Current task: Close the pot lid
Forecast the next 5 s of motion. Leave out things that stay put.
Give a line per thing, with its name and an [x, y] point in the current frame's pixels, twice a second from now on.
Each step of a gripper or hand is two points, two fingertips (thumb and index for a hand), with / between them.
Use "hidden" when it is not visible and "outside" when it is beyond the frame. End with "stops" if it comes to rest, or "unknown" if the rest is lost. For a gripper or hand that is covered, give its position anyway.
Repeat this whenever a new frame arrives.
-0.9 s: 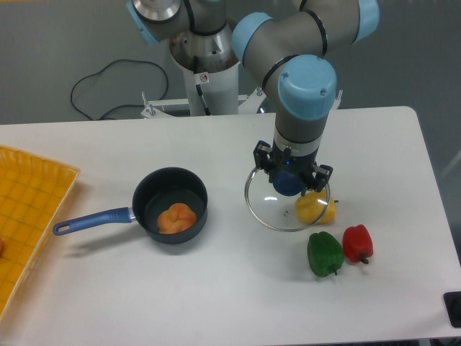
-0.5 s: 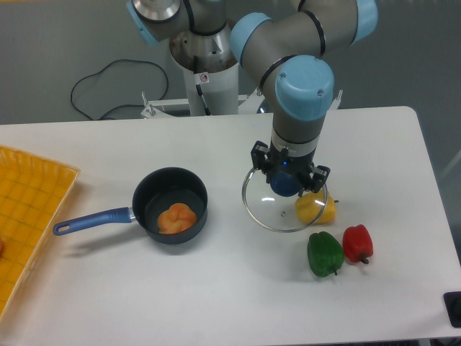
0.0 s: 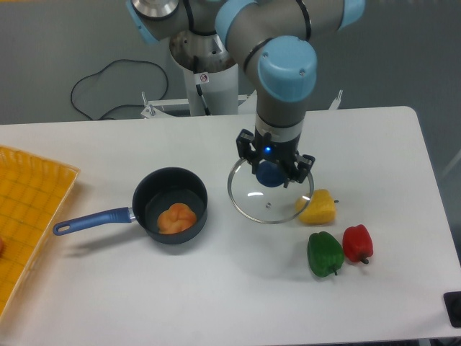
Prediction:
glass lid with blue knob: [271, 190] [241, 183] [203, 178] [181, 180] [174, 184] [170, 191] [169, 194] [167, 196] stops
gripper: [280, 181]/[264, 175] [247, 177]/[232, 169] [206, 172]/[193, 164] [187, 178]/[175, 169] [179, 180]/[167, 172] [175, 189]/[163, 181] [174, 191]/[162, 183] [172, 194]/[160, 186] stops

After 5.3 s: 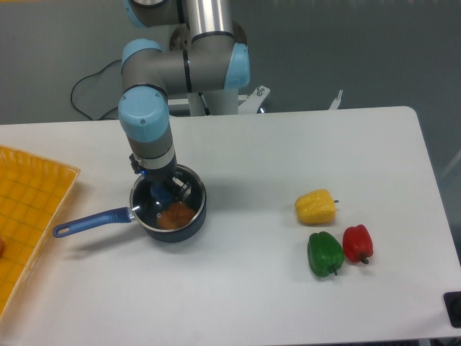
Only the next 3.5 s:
yellow bell pepper: [316, 207] [316, 207] [316, 207] [316, 207] [316, 207] [314, 204] [296, 199] [246, 216]
green bell pepper: [325, 254] [325, 254] [325, 254] [325, 254] [325, 254] [323, 247] [308, 223] [268, 232]
red bell pepper: [357, 243] [357, 243] [357, 243] [357, 243] [357, 243] [355, 232] [334, 193] [272, 192]
human hand on the left: outside outside outside outside outside outside [97, 295]/[101, 277] [96, 227]/[89, 211]
human hand on the right: outside outside outside outside outside [324, 215]/[356, 215] [292, 196]/[325, 184] [243, 217]/[259, 195]
gripper: [173, 196]/[160, 187] [176, 197]/[157, 185] [178, 198]/[156, 183] [181, 199]/[153, 179] [182, 195]/[151, 175] [208, 178]/[173, 160] [275, 160]/[240, 137] [332, 145]/[297, 120]

